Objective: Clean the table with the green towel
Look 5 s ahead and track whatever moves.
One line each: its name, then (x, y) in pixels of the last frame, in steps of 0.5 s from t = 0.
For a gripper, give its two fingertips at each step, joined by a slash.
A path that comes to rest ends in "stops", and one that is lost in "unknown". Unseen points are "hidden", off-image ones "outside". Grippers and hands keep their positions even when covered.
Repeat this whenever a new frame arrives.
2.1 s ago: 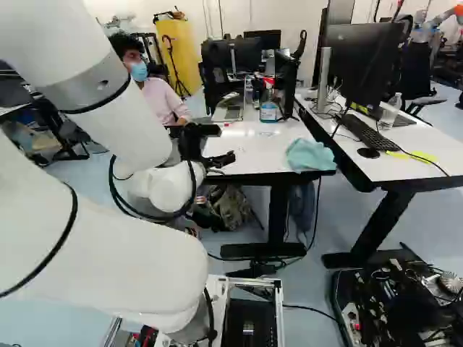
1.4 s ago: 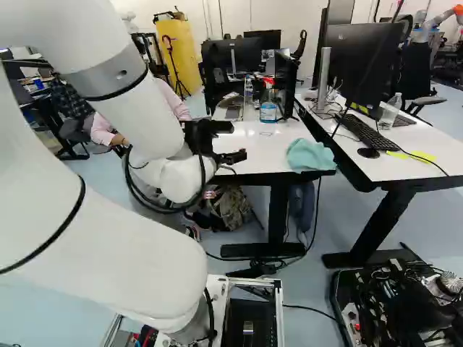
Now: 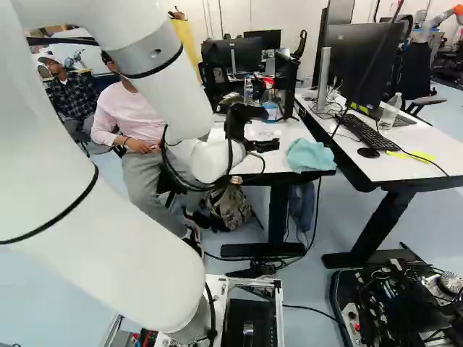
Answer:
robot's right gripper: (246, 142)/(277, 147) (258, 143)/(290, 150) (270, 144)/(302, 152) (282, 146)/(314, 155) (288, 147)/(319, 156) (293, 152)/(324, 162) (294, 154)/(325, 164) (294, 155)/(325, 165) (302, 157)/(319, 163) (309, 160)/(312, 161) (306, 151)/(309, 152)

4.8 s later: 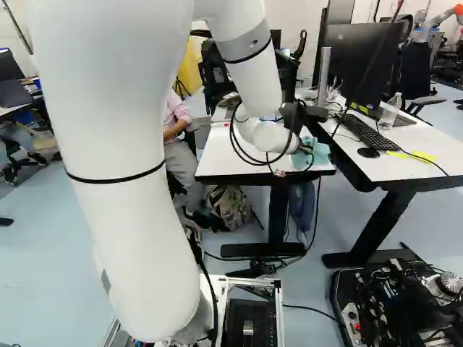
green towel: (309, 152) (303, 142) (297, 136) (290, 131) (286, 130) (284, 130) (283, 129) (283, 129) (282, 129) (279, 129) (270, 129)
robot's right gripper: (309, 155)/(312, 157) (302, 145)/(305, 146) (297, 139)/(300, 140) (289, 135)/(292, 135) (286, 132)/(288, 133) (284, 132)/(287, 132) (283, 133)/(286, 134) (283, 134)/(286, 135) (283, 136)/(285, 137) (280, 136)/(283, 137) (271, 135)/(273, 135)

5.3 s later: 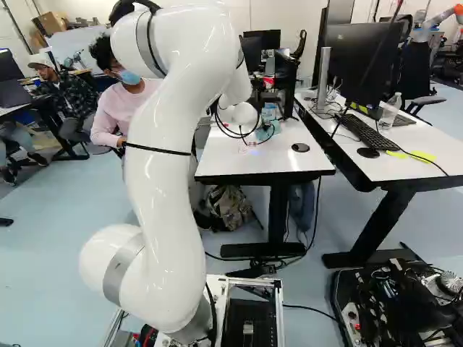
green towel: (265, 129) (267, 131) (270, 132) (274, 132) (272, 130) (265, 129) (260, 131) (267, 132) (272, 133) (277, 131) (281, 128)
robot's right gripper: (265, 134)/(268, 134) (260, 136)/(263, 136) (268, 139)/(271, 139) (277, 138)/(280, 139) (274, 135)/(276, 135) (265, 134)/(267, 134) (260, 136)/(262, 136) (267, 139)/(269, 139) (275, 140)/(277, 140) (277, 136)/(280, 136) (284, 131)/(286, 132)

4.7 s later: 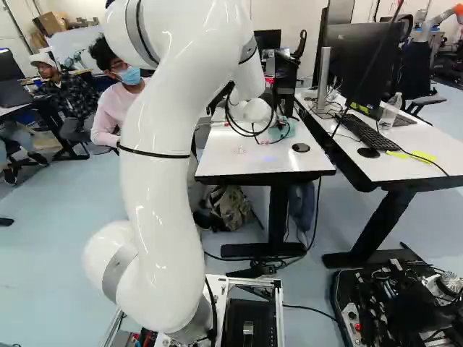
green towel: (279, 129) (281, 127) (280, 127) (274, 130) (269, 134) (265, 138) (261, 139) stops
robot's right gripper: (281, 132)/(283, 133) (283, 132)/(286, 132) (282, 132)/(285, 132) (275, 135)/(277, 135) (269, 139)/(272, 139) (265, 143)/(268, 143) (259, 143)/(262, 143) (259, 146)/(262, 147) stops

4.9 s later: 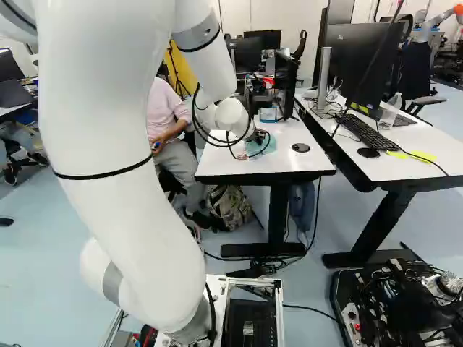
green towel: (260, 142) (260, 142) (260, 142) (259, 142) (257, 142) (247, 142) (238, 145) (238, 149) (244, 150) (251, 148) (258, 145)
robot's right gripper: (259, 149)/(262, 150) (259, 152)/(261, 152) (258, 152)/(261, 153) (258, 152)/(261, 153) (254, 149)/(257, 149) (244, 149)/(247, 149) (235, 152)/(237, 152) (235, 157)/(238, 157) (245, 159)/(248, 159) (256, 158)/(259, 158) (256, 153)/(259, 153)

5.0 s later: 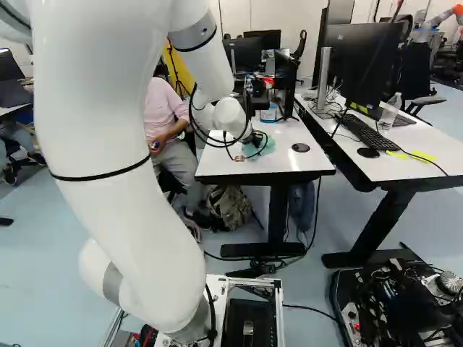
green towel: (258, 145) (249, 143) (240, 142) (243, 147) (252, 150) (260, 148) (266, 147) stops
robot's right gripper: (256, 153)/(259, 153) (247, 149)/(250, 149) (238, 150)/(241, 150) (242, 154)/(245, 154) (251, 158)/(254, 158) (261, 156)/(264, 156) (264, 154)/(267, 155) (269, 152)/(272, 152) stops

